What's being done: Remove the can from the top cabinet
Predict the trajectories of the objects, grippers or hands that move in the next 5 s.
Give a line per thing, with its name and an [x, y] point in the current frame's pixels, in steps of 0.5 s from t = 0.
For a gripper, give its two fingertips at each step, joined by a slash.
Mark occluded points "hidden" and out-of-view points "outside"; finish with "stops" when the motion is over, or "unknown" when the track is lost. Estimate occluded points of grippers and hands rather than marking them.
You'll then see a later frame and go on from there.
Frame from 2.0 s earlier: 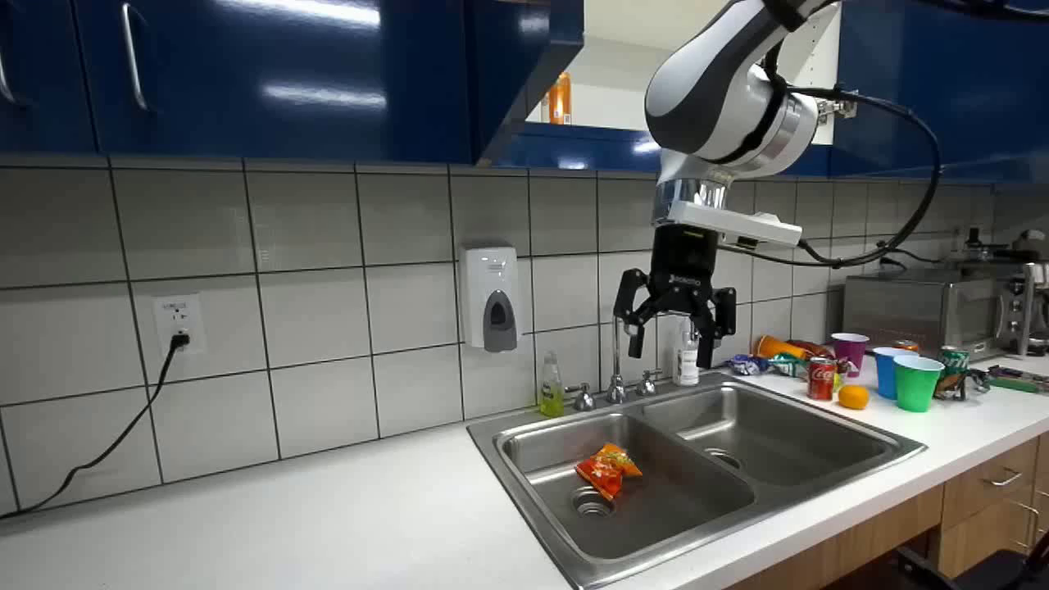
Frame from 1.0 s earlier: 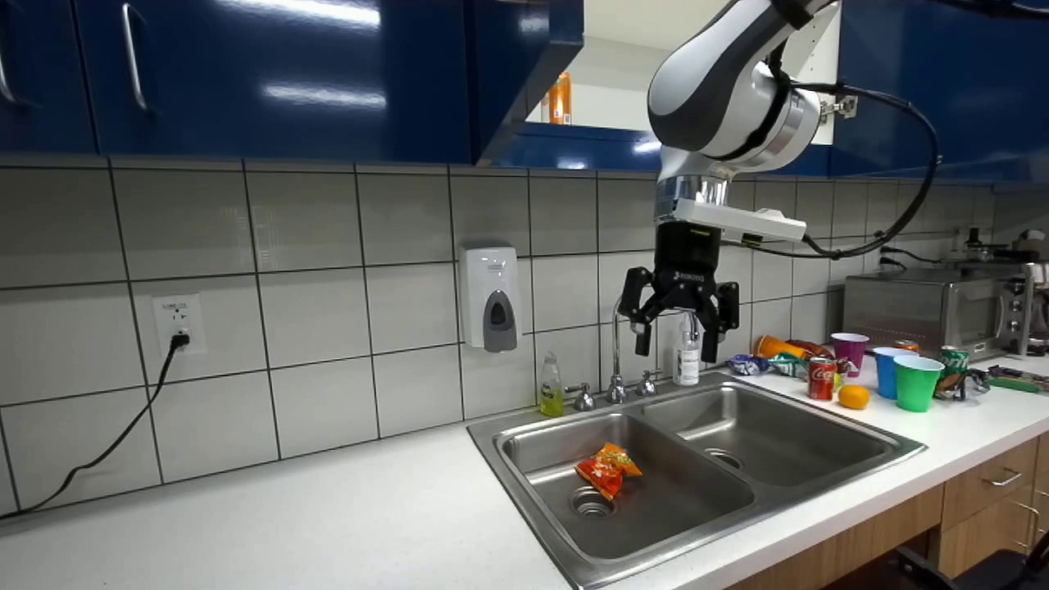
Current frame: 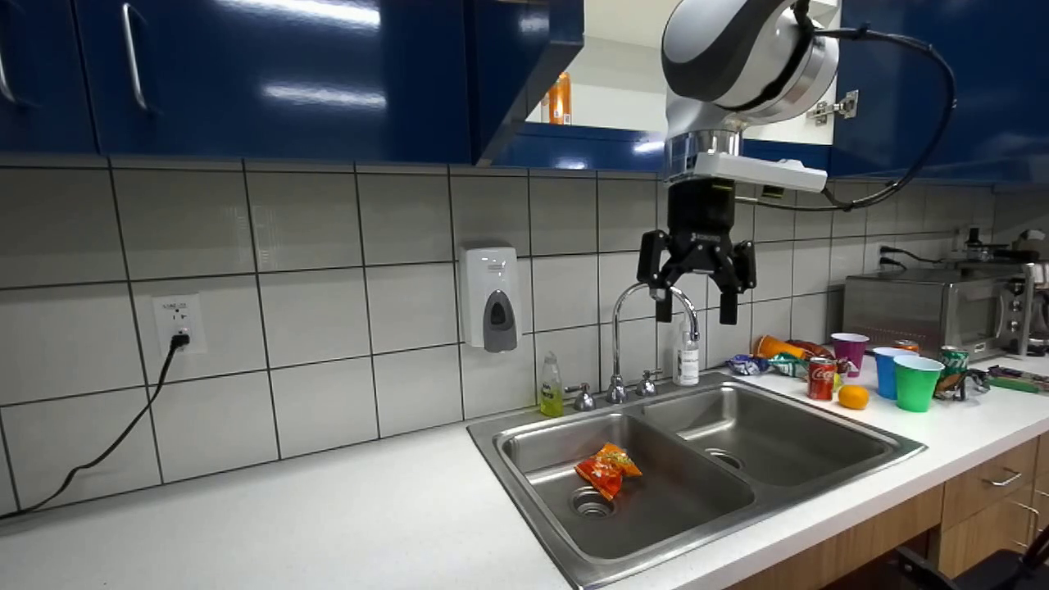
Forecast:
gripper: [724, 324]/[667, 322] [734, 301]/[680, 301] [738, 279]/[687, 281] [734, 258]/[684, 260] [733, 254]/[682, 255] [732, 254]/[682, 255] [724, 242]/[675, 242] [712, 212]/[664, 212] [707, 176]/[661, 180] [686, 155]/[642, 160] [667, 131]/[624, 136]

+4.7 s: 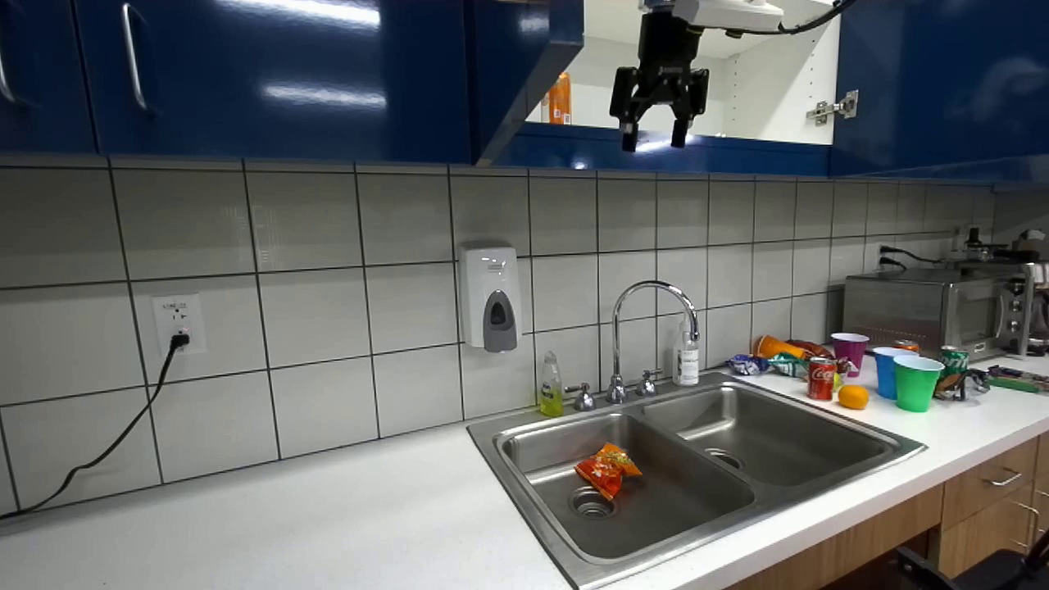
gripper: [675, 147]/[632, 152] [664, 114]/[622, 120] [659, 90]/[616, 96] [648, 75]/[605, 80] [637, 71]/[595, 76] [621, 82]/[581, 87] [609, 91]/[570, 96] [602, 93]/[563, 98] [593, 99]/[555, 103] [585, 100]/[547, 104] [580, 100]/[544, 106]

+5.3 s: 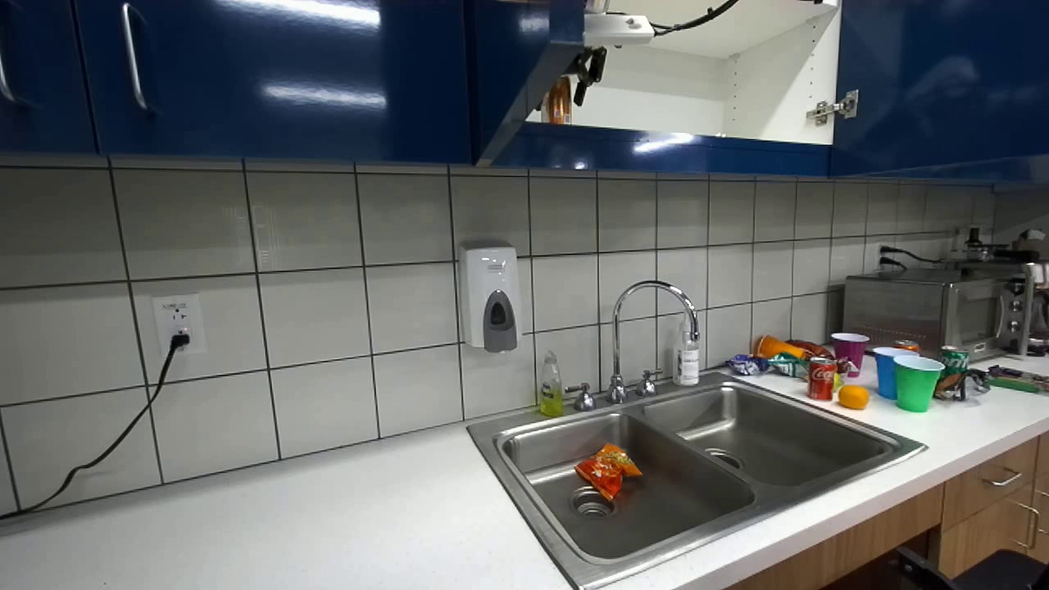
orange soda can: [557, 100] [557, 100] [557, 100] [555, 100] [553, 100] [553, 100] [552, 99] [552, 91] [558, 86] [569, 83] [584, 81]
gripper: [576, 103]/[539, 109] [573, 103]/[536, 109] [572, 104]/[535, 110] [564, 108]/[540, 113] [563, 109]/[539, 113] [563, 109]/[539, 113] [563, 106]/[539, 110] [562, 94]/[537, 98] [568, 88]/[542, 91] [580, 82]/[554, 86] [597, 84]/[570, 88]

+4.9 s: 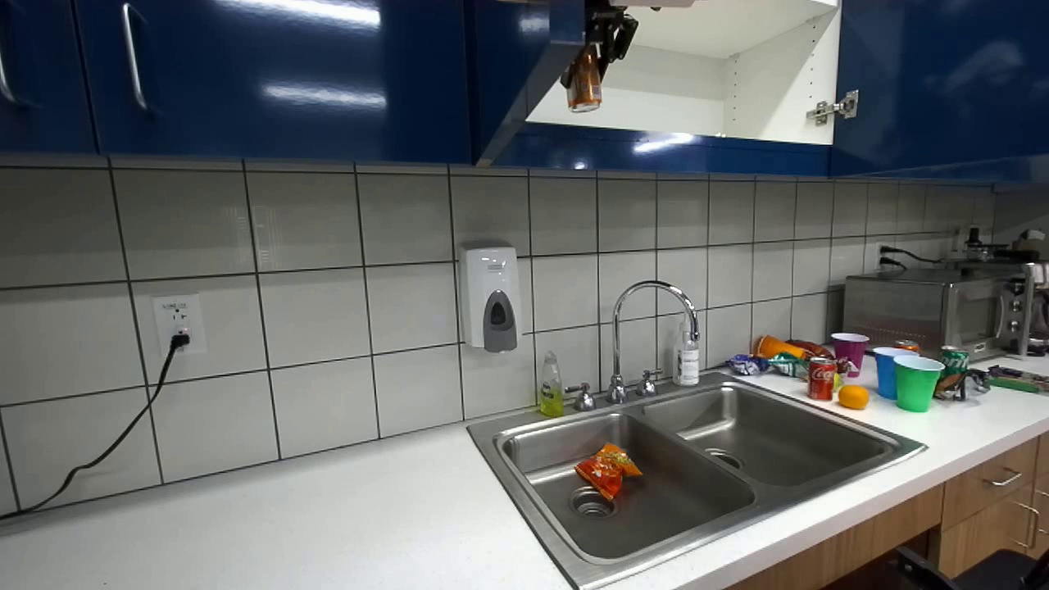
orange soda can: [582, 79] [599, 97] [613, 126] [628, 155] [643, 181] [658, 203] [666, 224] [673, 245] [679, 274] [669, 315] [664, 351]
gripper: [595, 82]/[568, 86] [610, 101]/[583, 105] [624, 124]/[597, 129] [639, 157]/[610, 162] [653, 191]/[624, 195] [669, 211]/[638, 213] [677, 232]/[647, 235] [683, 249]/[652, 253] [687, 277]/[656, 282] [678, 318]/[648, 324] [672, 354]/[643, 360]

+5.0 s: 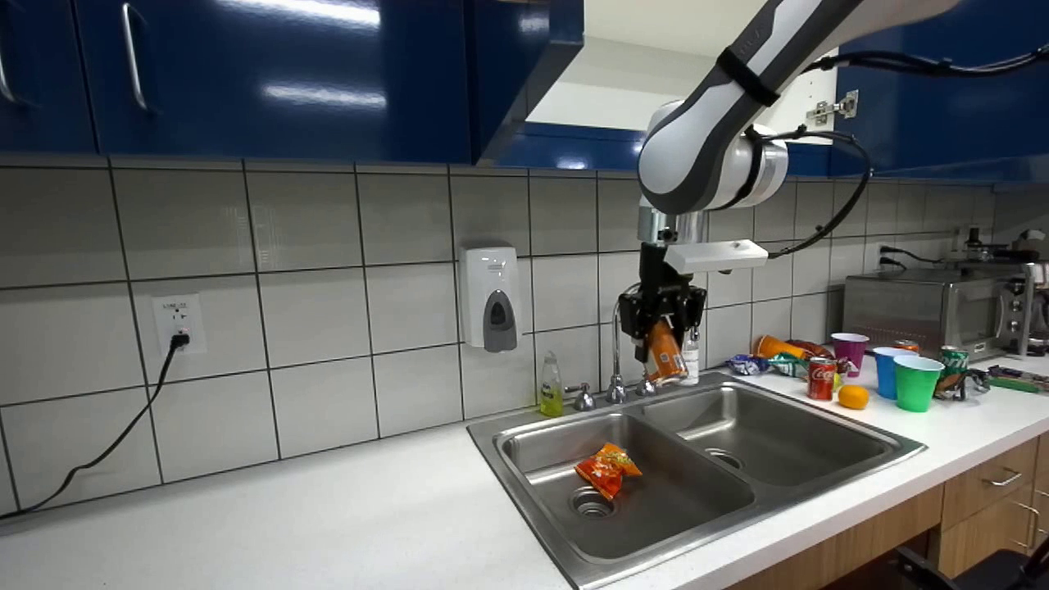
orange soda can: [664, 351] [660, 385] [655, 412] [648, 436] [641, 452] [639, 456] [639, 456] [639, 456] [639, 459] [639, 466] [636, 475]
gripper: [672, 354]/[643, 360] [671, 387]/[644, 395] [665, 413]/[639, 421] [657, 435]/[631, 444] [647, 449]/[622, 458] [648, 452]/[623, 462] [648, 452]/[623, 462] [648, 452]/[623, 462] [648, 456]/[624, 465] [647, 461]/[623, 472] [643, 469]/[620, 481]

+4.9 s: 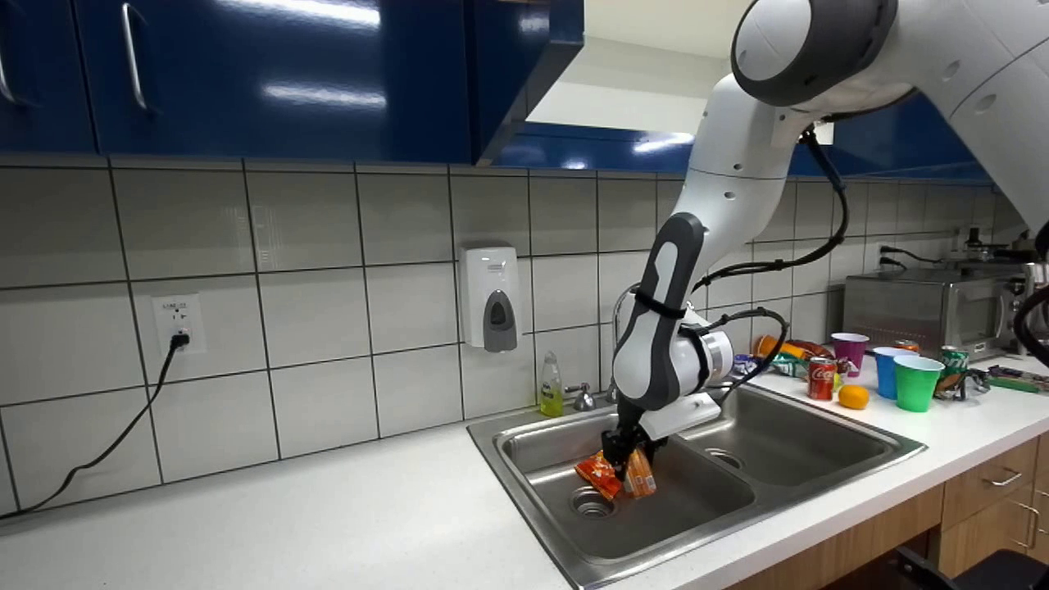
orange soda can: [638, 472] [633, 483] [634, 497] [633, 503] [620, 494] [606, 485] [603, 489] [600, 496] [595, 508] [590, 515] [588, 515]
gripper: [644, 466]/[621, 478] [640, 475]/[617, 487] [640, 487]/[618, 500] [638, 492]/[616, 506] [632, 493]/[609, 507] [613, 473]/[590, 486] [609, 477]/[587, 490] [605, 482]/[583, 495] [601, 495]/[580, 508] [597, 500]/[575, 514] [596, 499]/[570, 515]

